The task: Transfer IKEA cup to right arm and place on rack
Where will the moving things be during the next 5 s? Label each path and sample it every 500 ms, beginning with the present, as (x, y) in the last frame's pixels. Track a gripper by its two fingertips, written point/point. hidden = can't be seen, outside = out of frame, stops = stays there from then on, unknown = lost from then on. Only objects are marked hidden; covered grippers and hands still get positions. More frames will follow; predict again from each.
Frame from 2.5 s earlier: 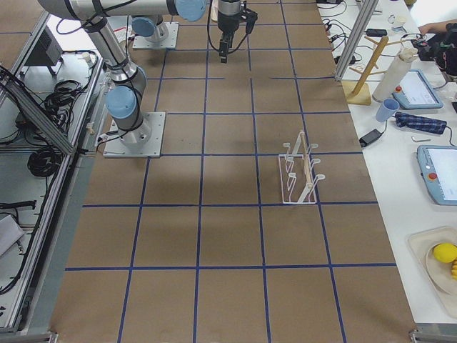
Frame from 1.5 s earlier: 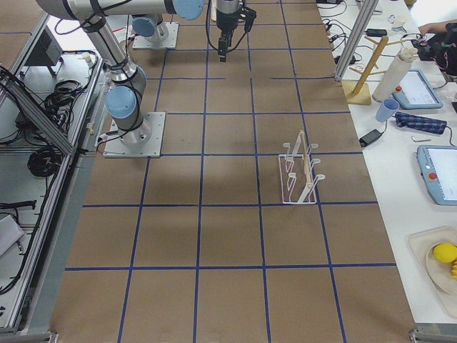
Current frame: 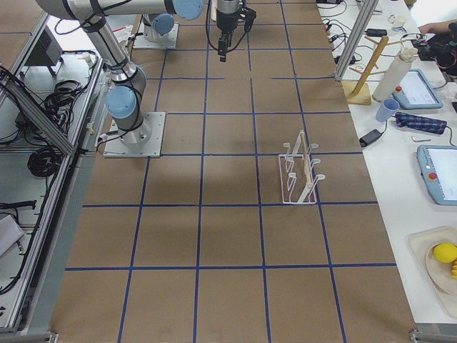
robot's right gripper: (228, 48)/(223, 62) (228, 48)/(223, 62) (228, 48)/(223, 62) (228, 48)/(223, 62) (228, 48)/(223, 62) (229, 47)/(224, 61) (229, 48)/(224, 62) (230, 46)/(225, 61) (229, 32)/(227, 50) (233, 9)/(230, 31) outside/(235, 13)

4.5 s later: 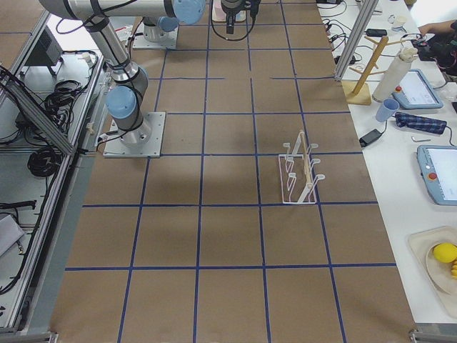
robot's right gripper: (233, 8)/(231, 30) outside/(235, 12) outside/(232, 10) outside/(234, 6) outside/(234, 0) outside outside outside outside outside outside

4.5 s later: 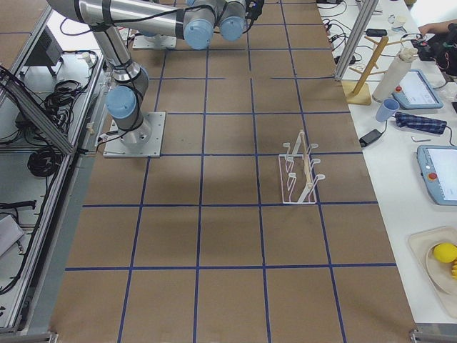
light blue cup: hidden hidden hidden hidden (233, 60) (240, 74) (252, 96) (262, 111) (272, 123) (281, 134) (284, 141)
robot's left gripper: outside outside outside outside (242, 0)/outside outside outside stops
robot's right gripper: outside outside outside (251, 10)/(246, 26) (242, 38)/(238, 55) (240, 69)/(239, 83) (254, 86)/(255, 99) (271, 105)/(274, 117) (280, 118)/(284, 130) (284, 124)/(287, 136) (286, 131)/(290, 143)

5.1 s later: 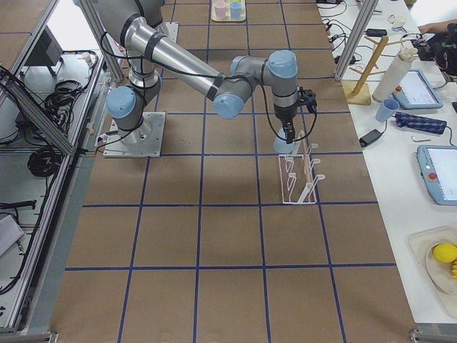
light blue cup: (284, 141) (284, 144) (284, 147) (284, 149) stops
robot's right gripper: (286, 132)/(290, 144) (287, 136)/(290, 148) (287, 139)/(290, 151) (286, 140)/(289, 152) (286, 141)/(288, 154) (287, 141)/(291, 157) (280, 127)/(284, 145) (259, 94)/(261, 112) (247, 63)/(247, 79) (240, 51)/(242, 67) (236, 49)/(237, 64)

